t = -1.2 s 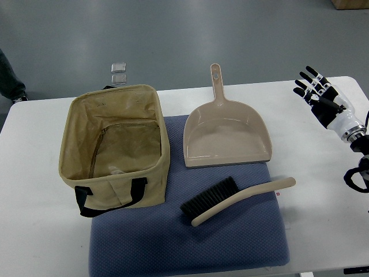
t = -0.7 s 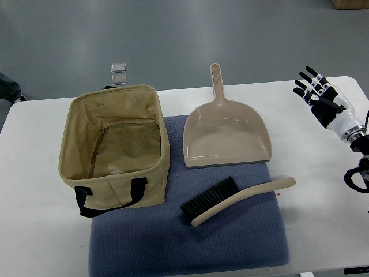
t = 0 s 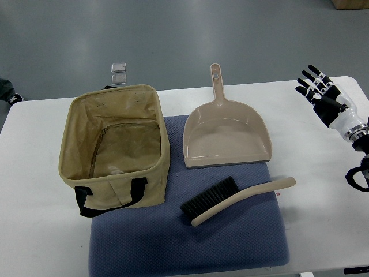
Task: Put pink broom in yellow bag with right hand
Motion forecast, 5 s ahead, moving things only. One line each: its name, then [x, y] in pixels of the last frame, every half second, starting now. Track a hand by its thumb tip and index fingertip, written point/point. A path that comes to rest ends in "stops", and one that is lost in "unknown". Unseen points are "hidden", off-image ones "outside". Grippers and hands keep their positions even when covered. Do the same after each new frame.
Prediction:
pink hand broom with black bristles: [233, 199] [233, 199] [233, 199] [233, 199] [233, 199] [233, 199] [233, 199] [233, 200] [234, 180] [239, 134] [219, 85]
white and black five-fingered robot hand: [314, 96]/[296, 88] [315, 95]/[299, 88] [311, 96]/[300, 91] [290, 125]/[274, 100] [265, 160]/[243, 112] [271, 195]/[239, 156] [269, 203]/[241, 176] [268, 199]/[247, 184] [269, 173]/[253, 163] [274, 120]/[262, 113] [256, 67]/[244, 61]

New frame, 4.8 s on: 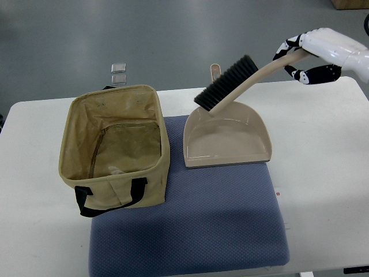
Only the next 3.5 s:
pink hand broom with black bristles: [247, 81] [187, 89] [134, 100] [131, 127] [137, 128] stops
white and black five-fingered robot hand: [285, 68]/[273, 60] [223, 67]/[210, 61] [170, 70]/[154, 62] [184, 87]/[154, 51] [233, 43]/[241, 6] [277, 41]/[284, 36] [291, 70]/[281, 63] [288, 82]/[275, 72]

